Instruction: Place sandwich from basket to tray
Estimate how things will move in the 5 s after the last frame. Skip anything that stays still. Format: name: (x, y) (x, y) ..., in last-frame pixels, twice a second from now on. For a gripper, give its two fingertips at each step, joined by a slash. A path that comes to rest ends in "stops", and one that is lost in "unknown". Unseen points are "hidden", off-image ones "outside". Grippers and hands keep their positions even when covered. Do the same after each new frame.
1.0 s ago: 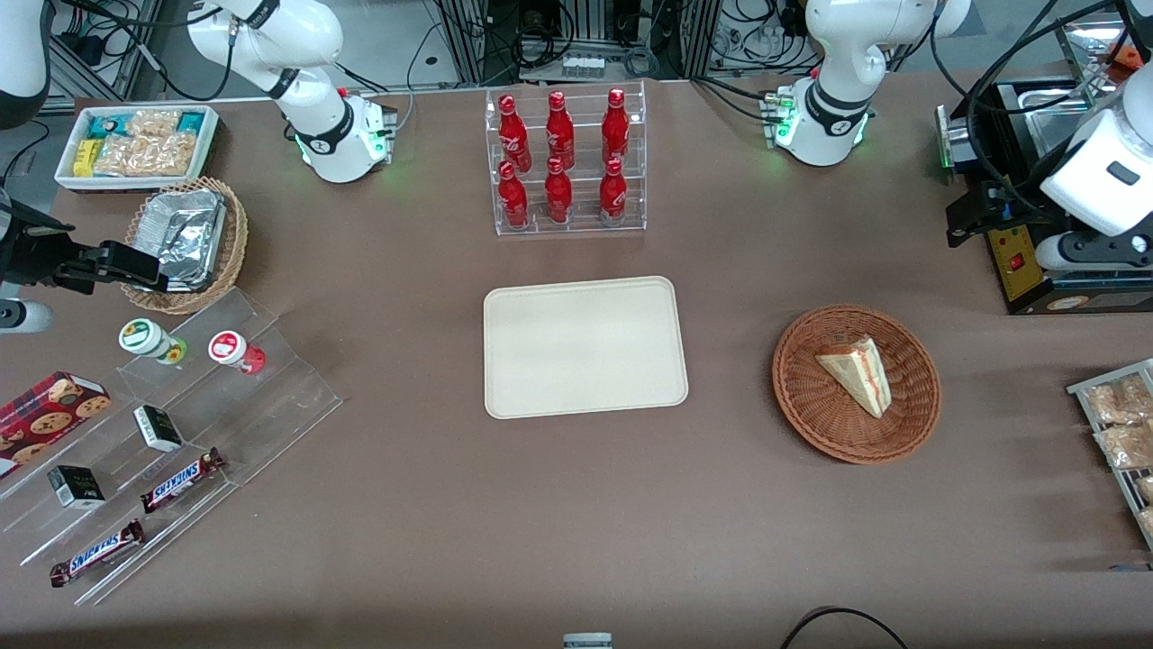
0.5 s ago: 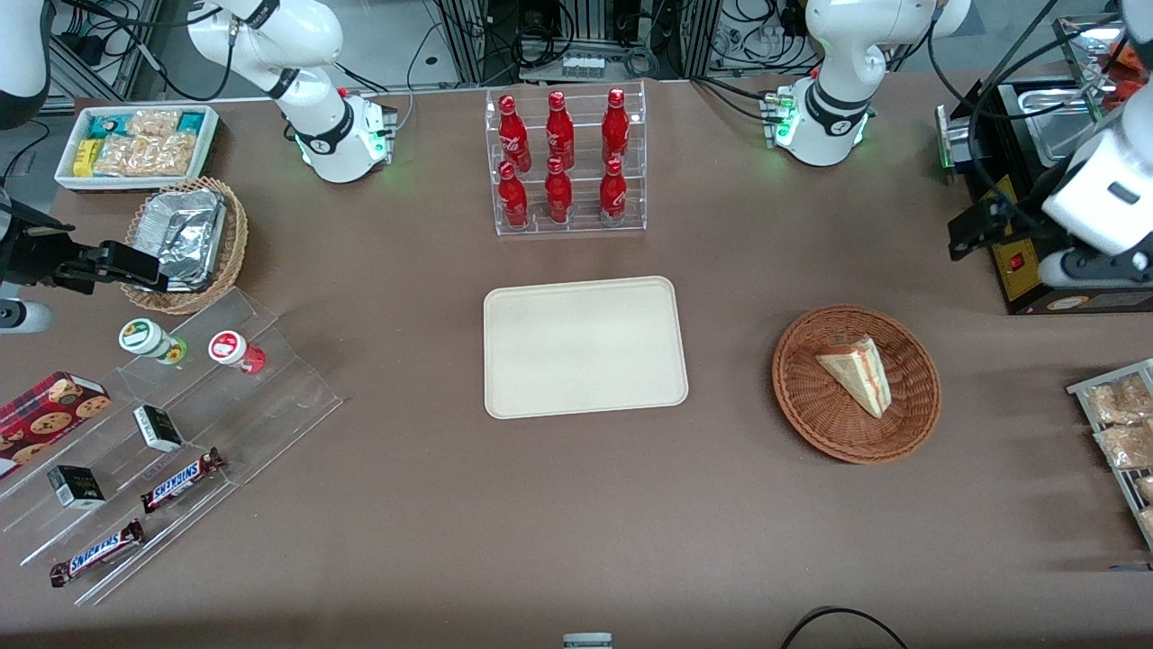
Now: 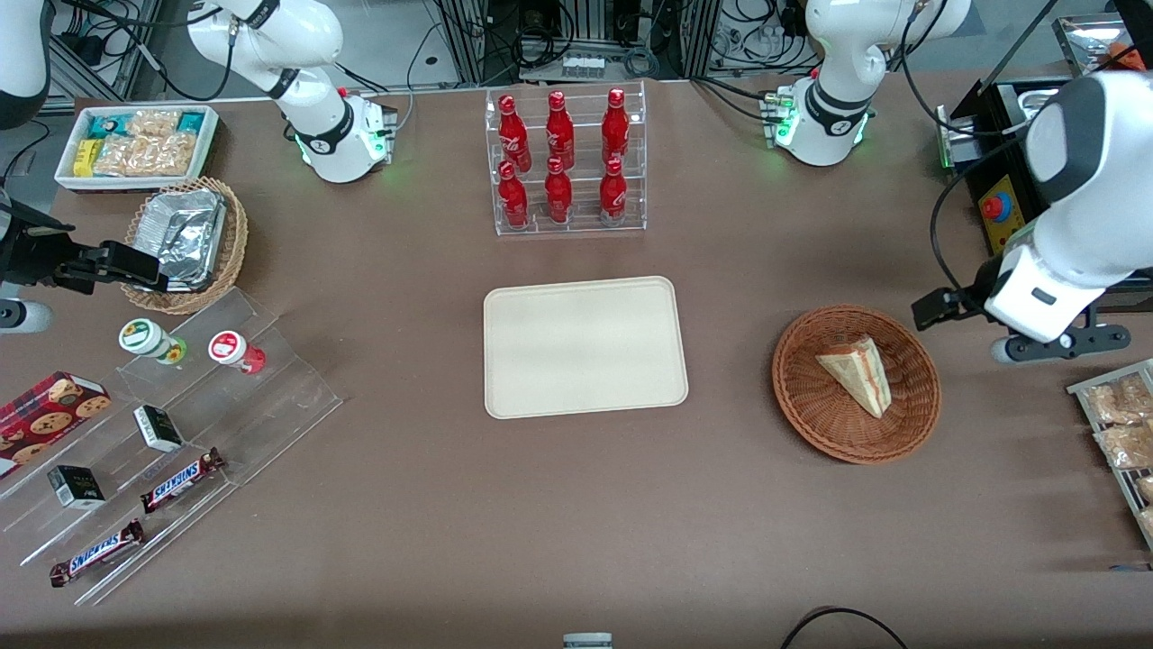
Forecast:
triangular sandwich: (859, 373) (859, 373) (859, 373) (859, 373) (859, 373) (860, 366) (827, 348) (706, 341) (618, 339) (591, 342) (591, 341)
gripper: (920, 324)/(984, 315) (886, 354)/(931, 327) (861, 364)/(900, 337) (848, 371)/(886, 344) (844, 369)/(870, 351) (855, 359)/(867, 351) (832, 318)/(841, 315) (693, 304)/(702, 304) (617, 312)/(625, 312) (590, 322)/(598, 322) (590, 321)/(598, 321)

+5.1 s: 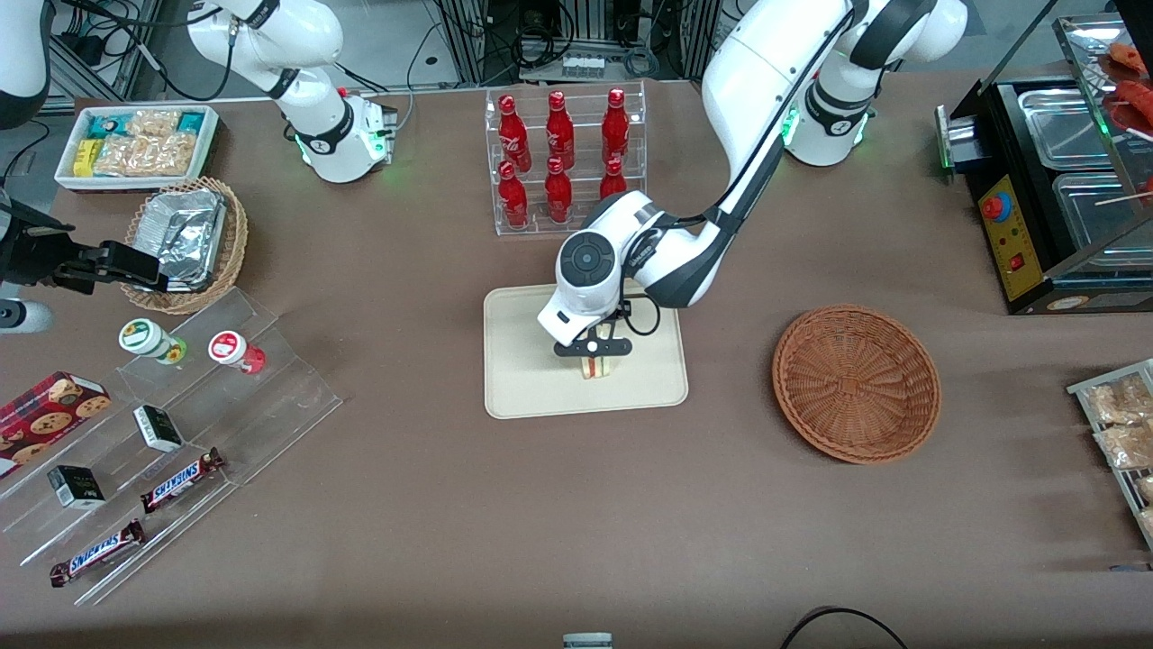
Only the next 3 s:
gripper: (591, 321)/(599, 321) (577, 319)/(615, 316) (641, 304)/(699, 292) (796, 271)/(864, 258) (904, 245)/(977, 241) (954, 241)/(1028, 239) (974, 259)/(1048, 256)

